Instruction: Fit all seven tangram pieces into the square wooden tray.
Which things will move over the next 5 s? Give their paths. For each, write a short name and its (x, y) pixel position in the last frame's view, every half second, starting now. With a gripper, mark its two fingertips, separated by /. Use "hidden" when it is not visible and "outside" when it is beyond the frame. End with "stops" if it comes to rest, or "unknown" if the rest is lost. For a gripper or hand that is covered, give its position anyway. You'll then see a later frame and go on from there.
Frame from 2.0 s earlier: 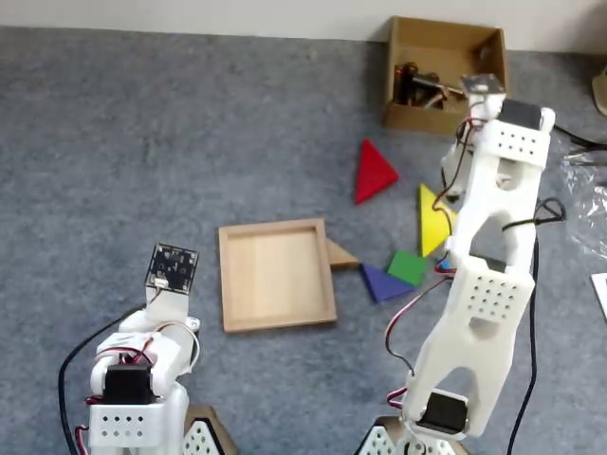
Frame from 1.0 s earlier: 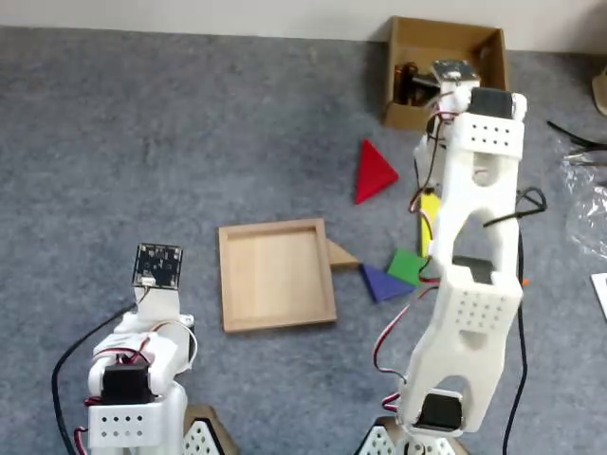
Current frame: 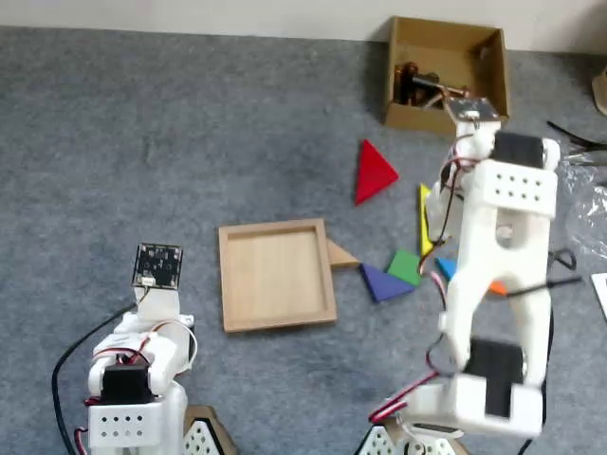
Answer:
right gripper: (444, 239)/(463, 241) (440, 251)/(460, 252) (436, 263)/(457, 263) (430, 245)/(454, 245) (424, 228)/(451, 228) (417, 210)/(448, 210) (418, 215)/(451, 214) stops

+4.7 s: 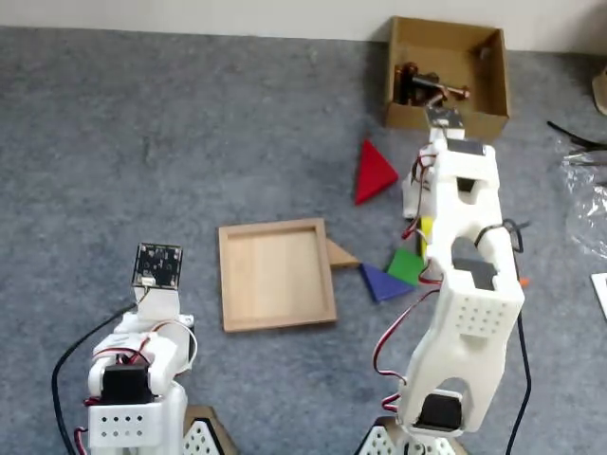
yellow triangle: (434, 219) (434, 219) (433, 220) (432, 221) (432, 222) (431, 224) (431, 226) (433, 229) stops
right gripper: (418, 218)/(454, 216) (417, 218)/(454, 217) (417, 220)/(454, 220) (416, 221)/(452, 222) (417, 219)/(450, 221) (418, 217)/(450, 220) (417, 221)/(451, 225) (415, 230)/(456, 238) (413, 237)/(460, 246) (415, 238)/(459, 237) (414, 237)/(460, 243)

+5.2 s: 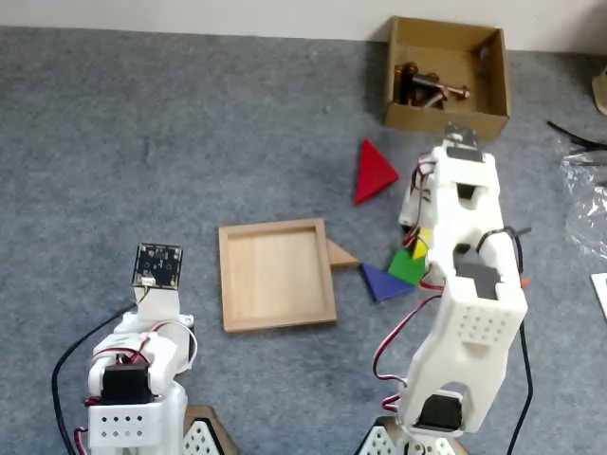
right gripper: (413, 236)/(460, 248) (415, 237)/(460, 240) (418, 239)/(461, 232) (413, 234)/(455, 226) (407, 229)/(450, 221) (408, 224)/(451, 217) (415, 222)/(458, 218) stops

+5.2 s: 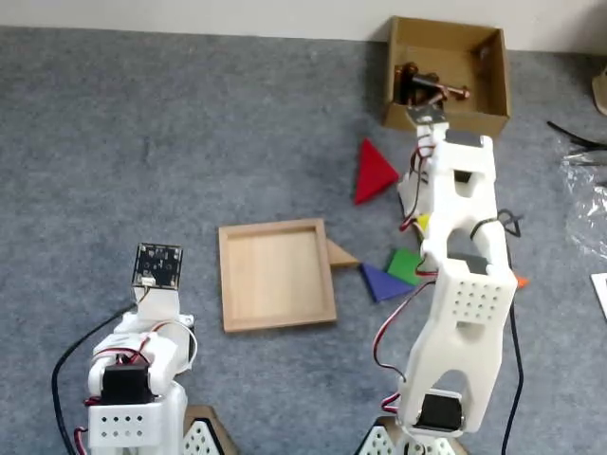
yellow triangle: (437, 225) (437, 227) (437, 227) (435, 227) (432, 228) (429, 229) (423, 231) (422, 234) stops
green square: (407, 267) (407, 267) (407, 267) (407, 268) (406, 268) (406, 269) (404, 273) (402, 276) stops
right gripper: (414, 226)/(454, 215) (415, 230)/(454, 215) (415, 232)/(454, 215) (413, 233)/(451, 215) (411, 233)/(448, 215) (409, 233)/(445, 216) (405, 231)/(440, 219) (403, 233)/(444, 227) (402, 237)/(451, 236) (402, 235)/(448, 235) (403, 232)/(443, 234)

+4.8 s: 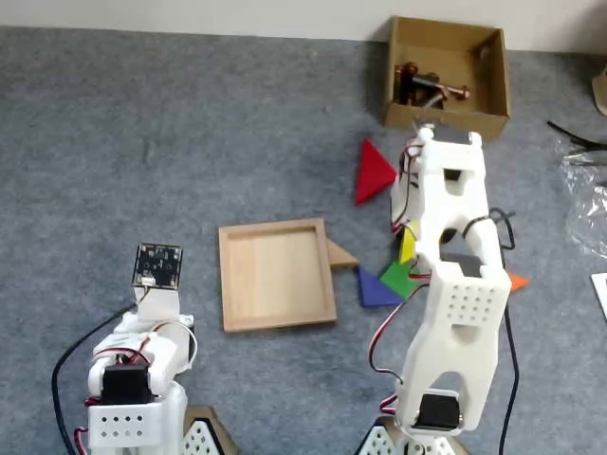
yellow triangle: (418, 234) (418, 231) (418, 227) (430, 229) (440, 230) (441, 234) (433, 236) (398, 236) (350, 225) (313, 259) (303, 272)
right gripper: (402, 234)/(447, 235) (404, 229)/(436, 231) (405, 225)/(426, 227) (419, 225)/(438, 229) (430, 226)/(448, 230) (431, 226)/(449, 230) (424, 228)/(441, 230) (389, 226)/(406, 225) (341, 218)/(357, 214) (304, 257)/(319, 251) (294, 271)/(309, 265)

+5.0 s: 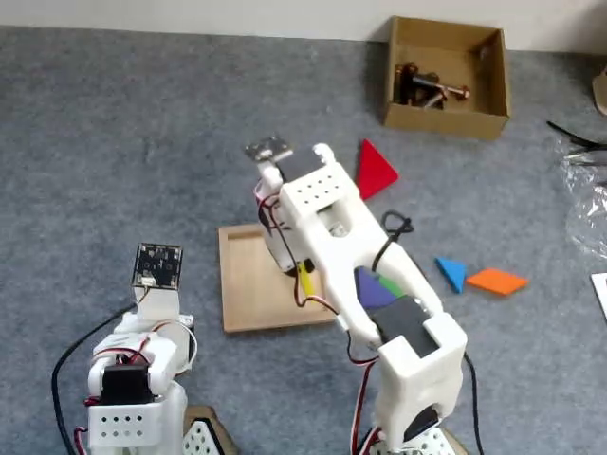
yellow triangle: (303, 272) (300, 277) (288, 290) (288, 290) (287, 289) (286, 288) (263, 284) (257, 282) (257, 282) (258, 284) (267, 295)
right gripper: (294, 271)/(309, 265) (291, 278)/(306, 270) (279, 288)/(293, 281) (279, 288)/(293, 281) (278, 288)/(296, 278) (276, 287)/(298, 276) (265, 295)/(293, 277) (262, 295)/(291, 275) (246, 280)/(275, 259) (248, 286)/(276, 264) (261, 300)/(289, 277)

